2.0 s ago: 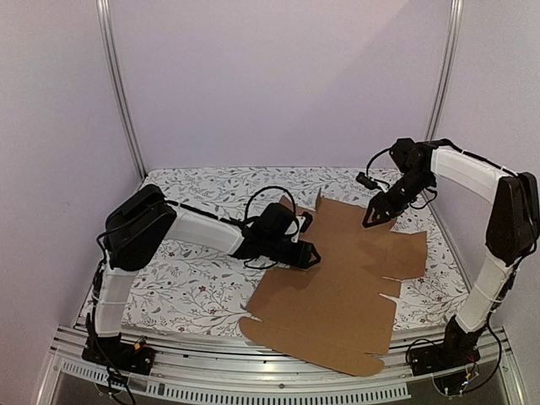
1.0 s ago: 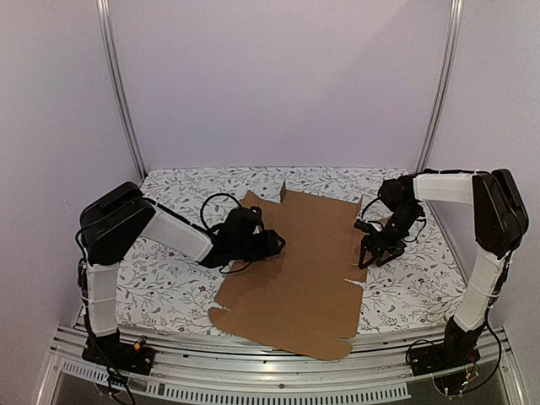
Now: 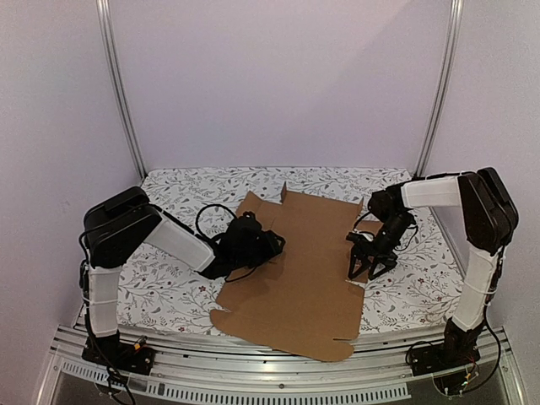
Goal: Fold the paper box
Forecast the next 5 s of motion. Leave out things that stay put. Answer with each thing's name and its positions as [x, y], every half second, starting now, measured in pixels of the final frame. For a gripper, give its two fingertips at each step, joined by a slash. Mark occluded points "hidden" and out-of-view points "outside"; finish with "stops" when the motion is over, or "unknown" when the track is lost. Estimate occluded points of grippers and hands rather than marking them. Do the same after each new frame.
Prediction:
robot's left gripper: [271, 251]/[283, 244] [272, 250]/[285, 243] [272, 250]/[285, 244] [273, 251]/[286, 245] [272, 253]/[287, 252] [270, 258]/[284, 261] [270, 259]/[284, 261] [270, 258]/[285, 261] [245, 217]/[267, 224] [219, 221]/[239, 221] [240, 224]/[243, 224]
robot's right gripper: [350, 277]/[369, 278] [338, 264]/[354, 265] [326, 262]/[341, 266] [324, 267]/[340, 271] [324, 267]/[340, 273] [324, 267]/[340, 273] [324, 268]/[340, 274] [324, 266]/[340, 273] [337, 237]/[350, 236] [357, 187]/[378, 171] [351, 196]/[364, 183]

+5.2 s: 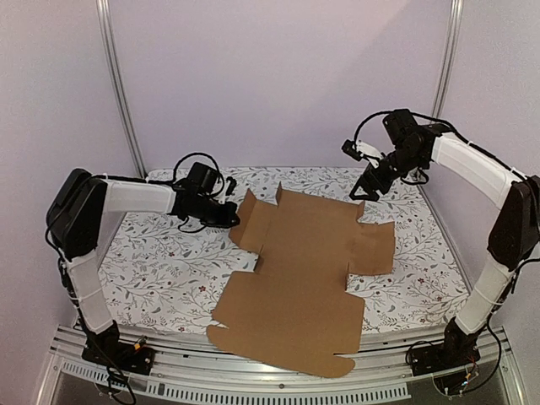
brown cardboard box: [298, 278] [302, 272] [306, 266] [308, 269] [304, 257] [296, 229] [298, 228] [302, 224] [307, 227] [310, 233] [312, 237]
robot's left gripper: [239, 222]/[239, 222] [241, 217]/[242, 217] [239, 215]/[239, 216] [227, 212]/[237, 216] [186, 204]/[202, 206] [194, 209]/[210, 209] [193, 198]/[208, 198] [200, 172]/[213, 170] [240, 183]/[249, 186] [247, 202]/[255, 208] [256, 204]/[265, 214]
robot's right gripper: [351, 197]/[362, 181] [345, 189]/[354, 171] [341, 198]/[343, 193] [330, 195]/[330, 194] [317, 178]/[317, 177] [310, 177]/[310, 176] [313, 181]/[313, 180] [322, 169]/[322, 168] [318, 169]/[318, 168] [319, 176]/[319, 175] [321, 179]/[321, 177]

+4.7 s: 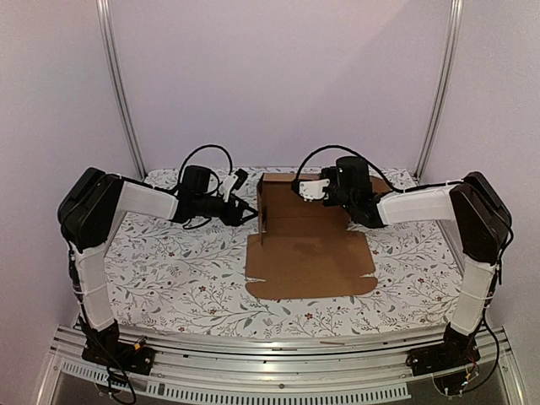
brown cardboard box: [310, 236] [313, 238] [314, 237] [312, 238] [310, 239] [308, 240] [309, 240] [308, 243] [302, 252] [298, 261] [298, 266]
robot's left gripper: [248, 206]/[257, 214] [259, 194]/[269, 205] [268, 189]/[280, 200] [265, 190]/[279, 199] [267, 186]/[279, 193] [269, 182]/[280, 188] [269, 197]/[278, 201] [270, 201]/[272, 202] [267, 204]/[268, 204] [261, 215]/[262, 215] [259, 219]/[265, 221]
robot's right gripper: [320, 177]/[320, 175] [321, 180]/[321, 178] [324, 182]/[324, 179] [323, 185]/[323, 180] [322, 187]/[323, 182] [320, 189]/[321, 183] [320, 190]/[320, 184] [314, 197]/[314, 191] [311, 204]/[309, 184] [314, 201]/[316, 184] [305, 212]/[309, 201]

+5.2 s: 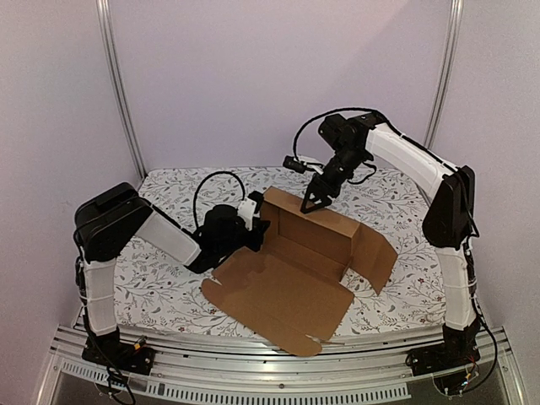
brown cardboard box: [298, 268] [301, 270] [303, 275] [300, 286] [300, 288] [299, 288] [298, 288] [298, 288] [298, 287] [297, 287] [294, 288]
robot's left gripper: [265, 221]/[269, 223] [271, 219]/[277, 222] [271, 227]/[272, 228] [260, 241]/[261, 241] [252, 251]/[263, 256] [254, 242]/[266, 248] [256, 235]/[269, 241] [257, 230]/[263, 233] [265, 226]/[266, 227] [262, 227]/[263, 227] [249, 216]/[266, 221]
robot's right gripper: [303, 212]/[307, 203] [298, 212]/[301, 206] [297, 209]/[300, 205] [288, 215]/[289, 212] [288, 220]/[289, 216] [288, 220]/[289, 216] [289, 219]/[290, 216] [289, 219]/[290, 216] [289, 219]/[290, 215] [289, 218]/[290, 214] [294, 208]/[295, 205]

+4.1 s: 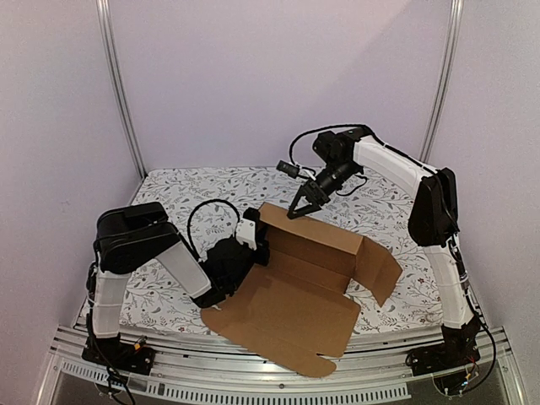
brown cardboard box: [299, 287] [296, 287] [293, 288] [290, 289] [293, 292] [296, 296] [299, 299] [289, 298] [272, 295] [261, 288] [235, 282]
robot's left gripper: [264, 226]/[265, 227] [260, 226]/[265, 227] [245, 212]/[264, 218] [238, 203]/[257, 218] [238, 246]/[261, 278] [266, 212]/[282, 254] [318, 222]/[318, 260] [308, 218]/[312, 247] [283, 215]/[294, 238] [266, 208]/[280, 228] [258, 204]/[274, 223]
robot's right gripper: [289, 219]/[290, 215] [289, 218]/[289, 215] [301, 200]/[302, 196] [361, 188]/[363, 180] [373, 216]/[376, 209] [385, 228]/[390, 218] [405, 248]/[410, 238] [377, 266]/[379, 254] [338, 268]/[338, 255] [313, 254]/[316, 240] [282, 234]/[290, 218]

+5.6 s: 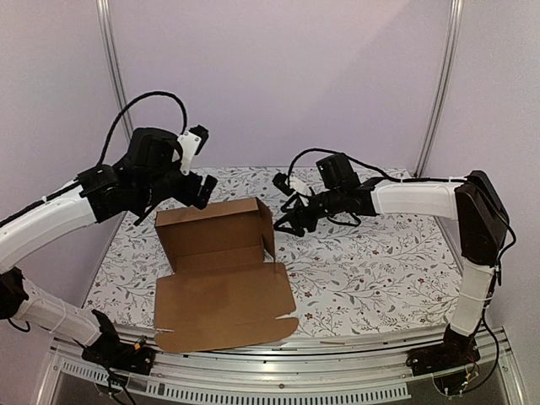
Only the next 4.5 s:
brown cardboard box: [223, 274] [219, 274] [223, 271] [228, 264] [234, 253] [244, 253] [269, 272] [288, 292] [288, 294] [292, 292]
robot's left gripper: [182, 165]/[216, 183] [147, 215]/[176, 213] [159, 219]/[183, 215] [165, 219]/[187, 217] [170, 214]/[190, 211] [171, 211]/[191, 207] [148, 163]/[170, 159] [208, 202]/[230, 198] [230, 226]/[252, 226] [238, 223]/[259, 224]
robot's right gripper: [274, 228]/[282, 211] [270, 229]/[277, 212] [257, 226]/[264, 209] [253, 221]/[260, 208] [253, 202]/[257, 197] [254, 194]/[257, 193] [256, 204]/[257, 202] [269, 229]/[270, 227] [270, 231]/[271, 227] [266, 237]/[268, 230]

